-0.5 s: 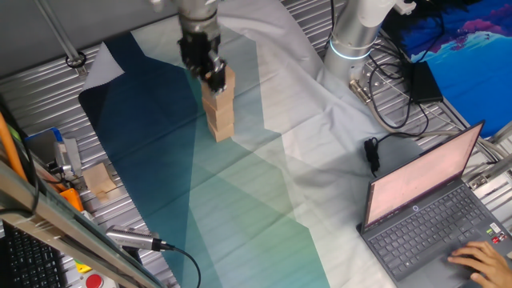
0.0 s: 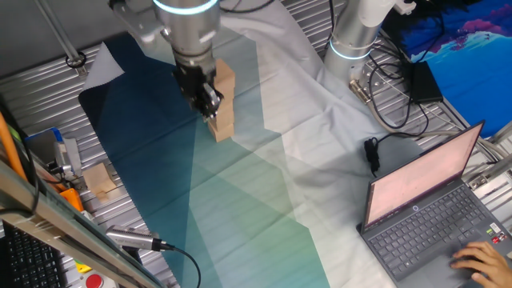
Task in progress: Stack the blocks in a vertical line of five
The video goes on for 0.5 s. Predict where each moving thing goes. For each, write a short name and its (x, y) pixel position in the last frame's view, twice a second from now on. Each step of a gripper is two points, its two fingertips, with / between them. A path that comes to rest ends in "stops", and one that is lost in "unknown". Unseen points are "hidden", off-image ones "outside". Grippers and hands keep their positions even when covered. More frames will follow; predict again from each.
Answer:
gripper: (207, 115)/(194, 102) (204, 118)/(203, 117)

